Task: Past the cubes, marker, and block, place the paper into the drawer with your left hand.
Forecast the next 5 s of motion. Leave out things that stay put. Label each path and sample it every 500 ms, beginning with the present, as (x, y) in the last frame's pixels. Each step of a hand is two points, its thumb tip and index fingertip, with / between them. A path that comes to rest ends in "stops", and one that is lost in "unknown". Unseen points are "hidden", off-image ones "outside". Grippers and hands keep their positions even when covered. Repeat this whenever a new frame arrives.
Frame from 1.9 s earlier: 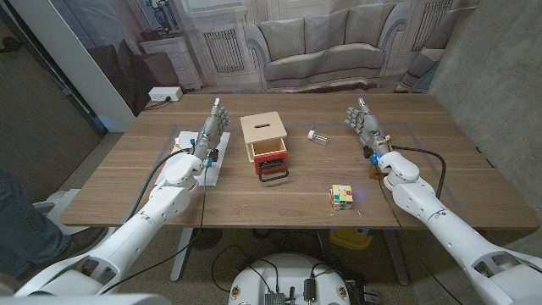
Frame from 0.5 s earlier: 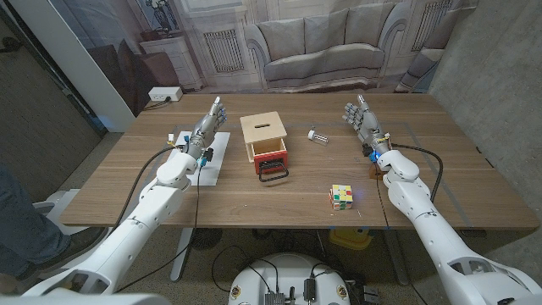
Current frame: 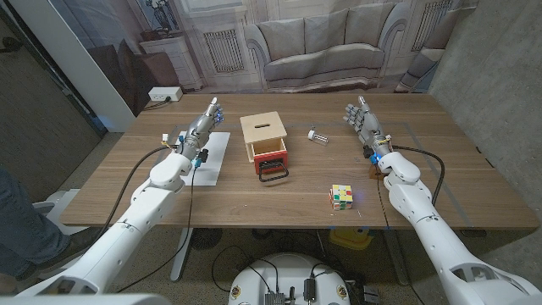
left robot hand: (215, 98)/(220, 107) (209, 99)/(213, 107) (203, 99)/(206, 108) (199, 99)/(201, 108) (197, 98)/(200, 106) (195, 98)/(197, 105) (193, 100)/(192, 104) (192, 104)/(185, 105) (191, 108)/(179, 106) (194, 113)/(179, 109) (197, 117)/(179, 112)

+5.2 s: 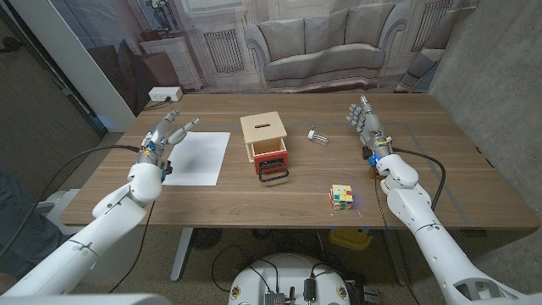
left robot hand: (198, 119)/(179, 113) (201, 123)/(182, 115) (205, 126)/(184, 117) (208, 129)/(187, 118) (211, 133)/(189, 120) (211, 137)/(189, 121) (210, 140)/(189, 123) (209, 144)/(188, 125) (210, 146)/(189, 127) (211, 149)/(191, 129) (212, 151)/(192, 131)
right robot hand: (363, 97)/(351, 107) (363, 96)/(350, 106) (362, 96)/(349, 106) (367, 94)/(354, 104) (373, 93)/(360, 103) stops

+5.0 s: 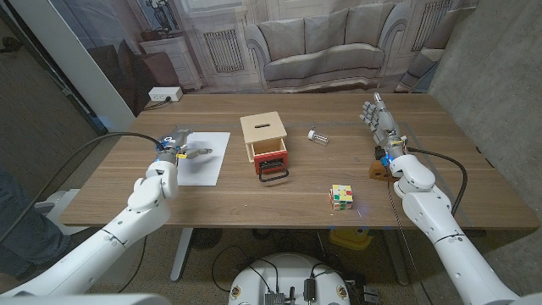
white sheet of paper: (196, 158) (196, 158) (196, 158) (195, 158) (193, 157) (192, 156) (190, 154) (189, 153) (190, 152) (191, 148) (190, 146)
left robot hand: (212, 151)/(192, 131) (214, 151)/(195, 134) (217, 152)/(198, 135) (217, 153)/(199, 137) (215, 154)/(200, 139) (211, 155)/(201, 139) (207, 154)/(202, 138) (204, 153)/(201, 137) (203, 150)/(201, 133) (200, 144)/(199, 128) (199, 141)/(198, 125)

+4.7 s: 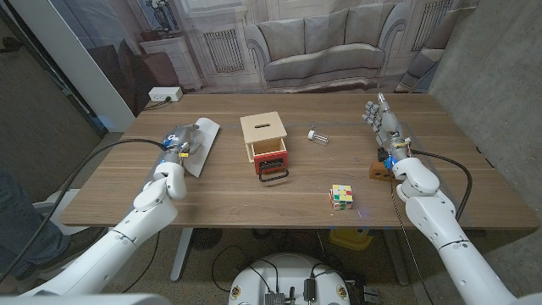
white sheet of paper: (191, 147) (190, 144) (191, 139) (193, 133) (194, 128) (197, 123) (202, 118) (207, 114) (212, 111) (218, 109) (225, 107)
left robot hand: (200, 143)/(198, 127) (199, 140)/(197, 124) (201, 135)/(199, 118) (203, 129)/(200, 112) (204, 124)/(202, 106) (206, 119)/(204, 101) (210, 115)/(208, 96) (216, 111)/(214, 92) (222, 107)/(220, 89) (229, 106)/(226, 87) (235, 105)/(233, 85)
right robot hand: (380, 93)/(367, 104) (383, 93)/(369, 103) (386, 94)/(372, 103) (389, 94)/(375, 104) (392, 94)/(377, 104) (394, 94)/(380, 104) (396, 94)/(381, 104) (397, 94)/(383, 105) (399, 95)/(384, 105) (401, 95)/(386, 105) (404, 96)/(389, 105)

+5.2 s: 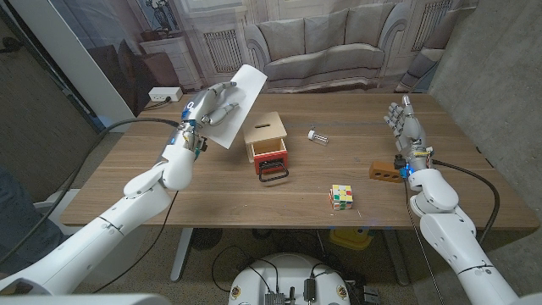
white sheet of paper: (228, 107) (233, 107) (240, 107) (247, 109) (252, 113) (257, 117) (260, 122) (262, 127) (265, 133) (265, 137) (265, 139)
left robot hand: (238, 104)/(235, 84) (243, 104)/(241, 84) (249, 104)/(248, 85) (256, 106)/(257, 87) (261, 110)/(262, 92) (266, 114)/(268, 96) (268, 118)/(271, 101) (270, 123)/(273, 105) (272, 126)/(275, 109) (272, 130)/(275, 113) (272, 133)/(274, 116)
right robot hand: (406, 96)/(390, 105) (408, 95)/(392, 105) (411, 97)/(395, 107) (417, 101)/(400, 110) (421, 103)/(403, 112) (425, 106)/(406, 114) (427, 107)/(409, 116) (429, 108)/(410, 117) stops

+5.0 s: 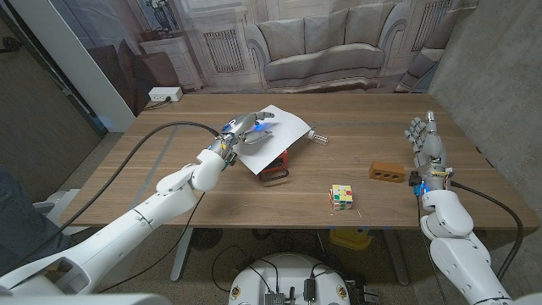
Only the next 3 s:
left robot hand: (272, 133)/(274, 116) (274, 131)/(274, 114) (275, 127)/(273, 111) (275, 122)/(272, 106) (276, 114)/(270, 98) (278, 103)/(274, 87) (279, 94)/(275, 78)

